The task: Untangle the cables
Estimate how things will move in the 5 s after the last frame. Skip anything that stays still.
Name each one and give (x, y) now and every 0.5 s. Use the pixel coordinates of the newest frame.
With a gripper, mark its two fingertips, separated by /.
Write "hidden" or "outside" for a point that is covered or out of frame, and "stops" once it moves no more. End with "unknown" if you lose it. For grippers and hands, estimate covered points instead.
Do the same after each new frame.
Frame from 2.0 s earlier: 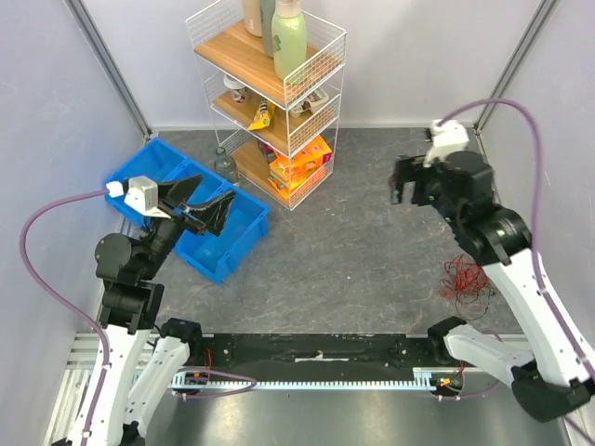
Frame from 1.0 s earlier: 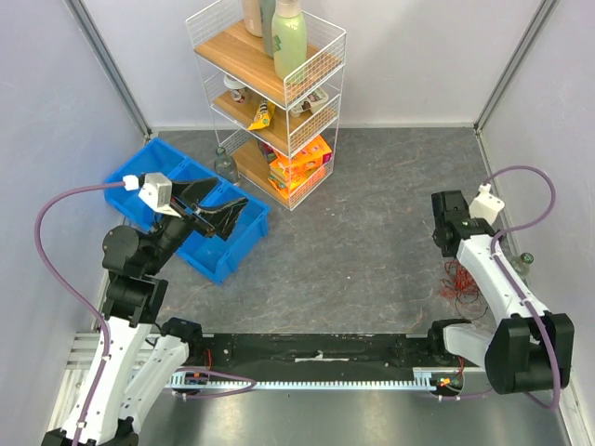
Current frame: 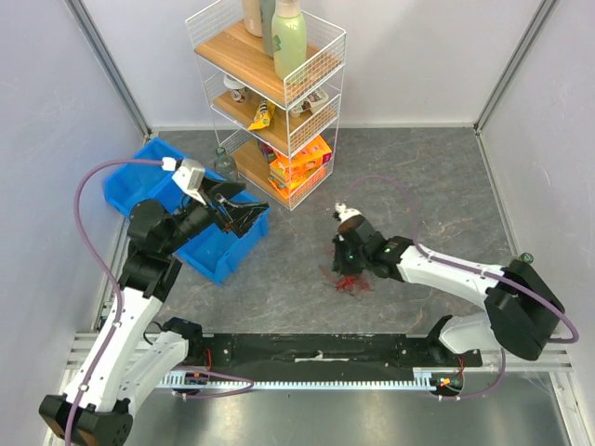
long thin black cable: (350, 281) (339, 281) (338, 282) (338, 282) (338, 281) (338, 278) (338, 277) (340, 270) (286, 211) (260, 206) (297, 205)
thick red cable: (349, 280) (338, 276) (337, 276) (341, 275) (342, 275) (343, 276) (333, 282) (333, 278) (336, 262) (335, 264) (333, 265)
long thin red cable: (349, 283) (338, 282) (337, 282) (341, 282) (342, 282) (342, 282) (333, 290) (334, 289) (336, 270) (329, 296) (323, 291)
short thin black cable: (351, 275) (345, 270) (344, 271) (345, 271) (345, 270) (345, 268) (346, 274) (350, 281) (339, 257) (338, 259) (335, 261)
short thin red cable: (350, 282) (339, 279) (339, 279) (343, 278) (344, 278) (345, 279) (335, 285) (334, 282) (340, 265) (337, 266) (335, 268)
robot's left gripper: (247, 185)/(267, 202) (282, 208)/(295, 214) (314, 252)/(323, 258) (326, 282)/(340, 291) (333, 282)/(346, 285) (341, 281)/(341, 281) (341, 267)/(341, 267) (338, 258)/(338, 258) (254, 175)/(254, 175) (203, 142)/(203, 142) (283, 155)/(283, 155)
robot's right gripper: (337, 267)/(337, 267) (332, 255)/(354, 248) (340, 275)/(356, 271) (343, 271)/(359, 267) (355, 268)/(373, 265) (357, 273)/(376, 271) (346, 275)/(368, 271) (334, 275)/(355, 271) (361, 257)/(386, 260) (373, 255)/(398, 255) (335, 262)/(348, 240)

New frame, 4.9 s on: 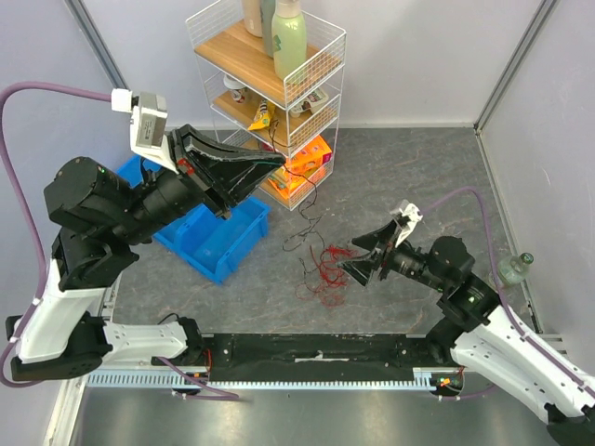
long thin black cable: (298, 206) (283, 192) (237, 163) (254, 174) (248, 168) (268, 183) (286, 204) (301, 243) (309, 251) (305, 246) (301, 242)
short thin black cable: (335, 261) (335, 261) (355, 251) (341, 250) (337, 254) (313, 264) (326, 260) stops
robot's left gripper: (284, 155)/(284, 155) (264, 155)/(264, 155) (223, 155)/(223, 155) (236, 157)/(236, 157) (245, 158)/(245, 158) (250, 161)/(250, 161) (244, 180)/(244, 180) (294, 272)/(294, 272) (308, 269)/(308, 269) (311, 271)/(311, 271) (310, 258)/(310, 259)
robot's right gripper: (337, 260)/(351, 241) (298, 267)/(306, 253) (406, 239)/(406, 239) (357, 236)/(380, 230) (325, 242)/(340, 224) (292, 254)/(301, 231) (300, 238)/(300, 238) (310, 250)/(310, 250) (303, 260)/(303, 260) (294, 254)/(294, 254) (291, 248)/(291, 248)

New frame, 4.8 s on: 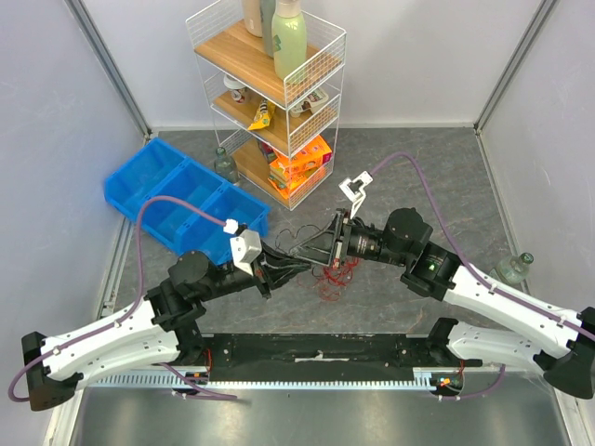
long thin black cable: (300, 242) (302, 239) (303, 237) (298, 240) (265, 236) (239, 228) (230, 228) (225, 230) stops
short thin black cable: (327, 260) (327, 260) (327, 261) (323, 264) (331, 254) (337, 246) stops
robot's left gripper: (311, 263)/(311, 263) (308, 253)/(312, 262) (309, 250)/(316, 263) (310, 248)/(310, 248) (250, 224)/(250, 224) (219, 199)/(219, 199) (206, 165)/(206, 165) (219, 216)/(224, 215) (214, 214)/(243, 212) (303, 276)/(321, 286) (310, 279)/(328, 289)
robot's right gripper: (291, 250)/(291, 250) (290, 244)/(290, 244) (287, 240)/(287, 240) (281, 237)/(284, 237) (314, 260)/(336, 250) (329, 263)/(353, 252) (331, 263)/(355, 252) (332, 264)/(357, 254) (331, 265)/(357, 256) (350, 259)/(368, 256) (337, 270)/(348, 265)

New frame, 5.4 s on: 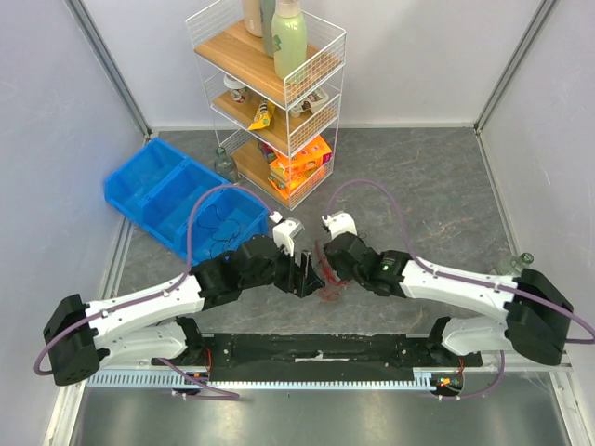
thick red cable: (332, 266) (332, 266) (332, 267) (329, 267) (320, 263) (352, 242) (385, 219) (367, 225) (351, 238) (344, 242) (332, 251)
long thin red cable: (324, 284) (324, 284) (324, 284) (322, 285) (312, 287) (308, 288) (306, 288) (302, 289) (299, 290) stops
short thin black cable: (339, 249) (339, 249) (339, 249) (337, 251) (327, 255) stops
robot's left gripper: (305, 273)/(323, 282) (298, 267)/(319, 277) (294, 271)/(315, 281) (300, 278)/(320, 287) (303, 275)/(324, 284) (296, 280)/(312, 285) (291, 270)/(309, 276) (306, 259)/(322, 270) (323, 246)/(338, 266) (349, 279)/(349, 283) (324, 265)/(324, 265)
robot's right gripper: (336, 264)/(348, 257) (334, 262)/(350, 253) (333, 260)/(342, 254) (337, 257)/(337, 257) (325, 246)/(325, 246) (355, 208)/(355, 208) (411, 182)/(411, 182) (391, 180)/(391, 180) (366, 194)/(366, 194) (366, 198)/(366, 198) (357, 210)/(357, 210)

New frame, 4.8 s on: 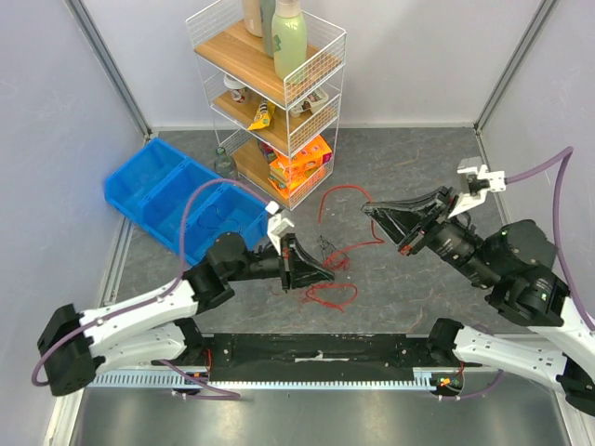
thick red cable: (343, 247) (308, 260) (308, 261) (306, 265) (307, 263) (295, 245) (225, 203) (188, 199) (184, 207) (188, 210) (189, 210)
robot's left gripper: (334, 275)/(334, 275) (309, 248)/(309, 248) (310, 251)/(310, 251) (315, 250)/(316, 253) (317, 250)/(320, 254) (314, 249)/(314, 249) (239, 194)/(239, 194) (172, 165)/(172, 165) (176, 192)/(176, 192) (186, 205)/(187, 179) (220, 196)/(230, 177)
robot's right gripper: (364, 202)/(364, 202) (317, 252)/(317, 252) (313, 260)/(313, 260) (312, 262)/(312, 262) (312, 265)/(312, 265) (310, 271)/(320, 256) (335, 255)/(359, 240) (338, 257)/(361, 243) (338, 260)/(361, 246) (337, 261)/(360, 247) (323, 273)/(346, 259)

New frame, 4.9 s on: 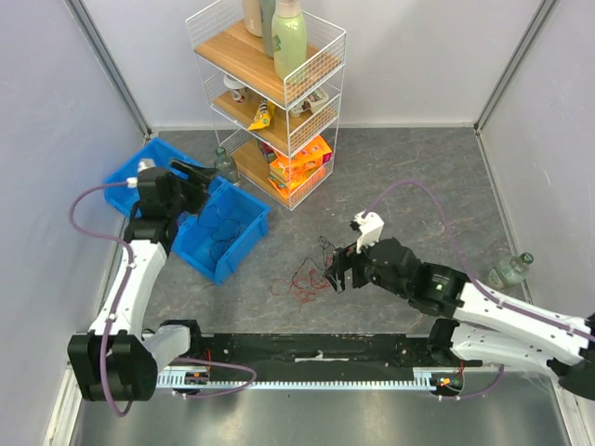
long thin red cable: (297, 290) (297, 290) (297, 290) (300, 290) (300, 287) (305, 285) (291, 244) (255, 237) (231, 203) (194, 176) (187, 193)
robot's left gripper: (210, 193)/(218, 171) (297, 261)/(309, 264) (298, 276)/(308, 280) (297, 281)/(308, 285) (305, 280)/(305, 280) (310, 271)/(310, 271) (289, 231)/(289, 231) (240, 198)/(240, 198) (220, 172)/(220, 172) (175, 130)/(175, 130) (175, 160)/(175, 160)
robot's right gripper: (324, 271)/(348, 257) (328, 274)/(346, 267) (330, 281)/(341, 278) (319, 285)/(331, 282) (315, 287)/(331, 283) (314, 285)/(333, 281) (323, 278)/(345, 276) (331, 273)/(352, 272) (334, 274)/(355, 272) stops

